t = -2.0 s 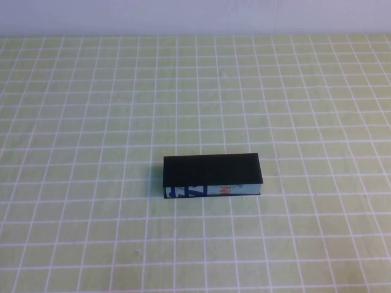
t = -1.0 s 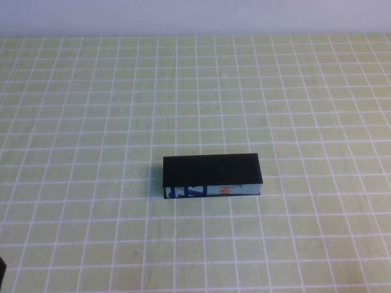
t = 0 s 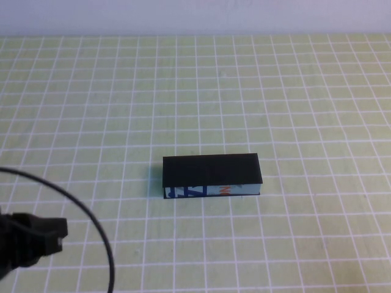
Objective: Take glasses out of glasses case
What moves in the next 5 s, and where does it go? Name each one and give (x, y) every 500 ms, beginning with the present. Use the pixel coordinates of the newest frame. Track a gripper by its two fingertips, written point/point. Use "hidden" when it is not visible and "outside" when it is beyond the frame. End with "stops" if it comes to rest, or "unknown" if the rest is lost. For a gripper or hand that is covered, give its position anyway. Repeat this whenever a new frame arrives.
left gripper: (66, 233)/(65, 222) (120, 185)/(120, 175) (174, 137)/(175, 127) (175, 149)/(178, 140) (173, 159)/(177, 153) stops
right gripper: outside outside outside outside outside (373, 217)/(374, 205) (261, 198)/(255, 184) (211, 204)/(212, 193) (204, 204)/(205, 195) (202, 197)/(203, 189) (202, 192)/(203, 185)

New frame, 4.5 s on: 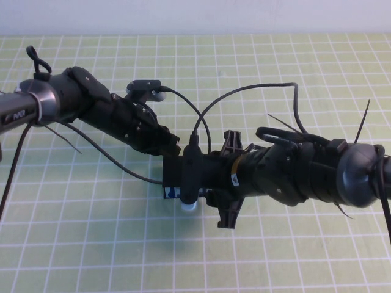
black glasses case with patterned side: (212, 176) (212, 176) (211, 175) (211, 177) (211, 179) (211, 180) (211, 180) (211, 181) (211, 181) (214, 166) (213, 170)
left gripper: (173, 159)/(177, 153) (173, 159)/(177, 153) (171, 159)/(175, 153) (168, 165)/(170, 158) (165, 170)/(166, 164) (168, 172)/(169, 165) (172, 173)/(173, 166) stops
right gripper: (202, 197)/(203, 189) (202, 192)/(203, 185) (203, 188)/(203, 180) (203, 182)/(203, 175) (202, 176)/(203, 169) (204, 179)/(203, 162) (207, 184)/(202, 154) (208, 211)/(205, 204) (196, 192)/(192, 186) (197, 143)/(193, 136) (207, 143)/(204, 136)

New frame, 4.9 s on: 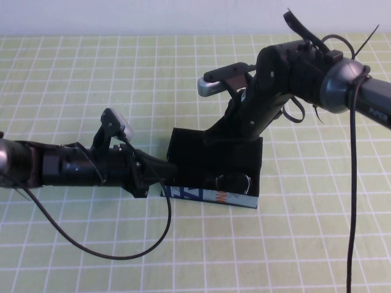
black-framed glasses: (213, 181) (213, 183) (213, 183) (213, 183) (213, 183) (213, 183) (213, 183) (213, 184) (213, 183) (225, 158) (245, 118)
left gripper: (175, 173)/(176, 167) (175, 173)/(176, 167) (175, 173)/(175, 167) (175, 174)/(175, 167) (175, 174)/(175, 167) (175, 174)/(175, 167) (174, 175)/(175, 168) (174, 175)/(175, 168) (174, 175)/(175, 168) (172, 163)/(172, 156) (167, 143)/(168, 135)
right gripper: (208, 142)/(205, 136) (206, 146)/(203, 140) (214, 145)/(210, 138) (215, 162)/(210, 155) (217, 179)/(209, 173) (218, 192)/(209, 186) (219, 191)/(211, 183) (220, 190)/(212, 181) (220, 189)/(215, 181) (229, 164)/(225, 157) (244, 123)/(239, 115)

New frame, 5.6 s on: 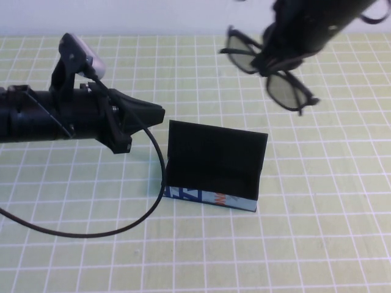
black-framed glasses: (269, 70) (281, 110) (293, 150) (305, 190) stops
left gripper: (162, 118)/(164, 110) (162, 120)/(164, 112) (162, 122)/(164, 114) (162, 123)/(164, 115) (129, 130)/(129, 121) (96, 138)/(95, 127) outside outside outside outside outside
right gripper: (263, 73)/(257, 64) (278, 109)/(272, 100) (292, 145)/(287, 137) (307, 181)/(302, 173) outside outside outside outside outside outside outside

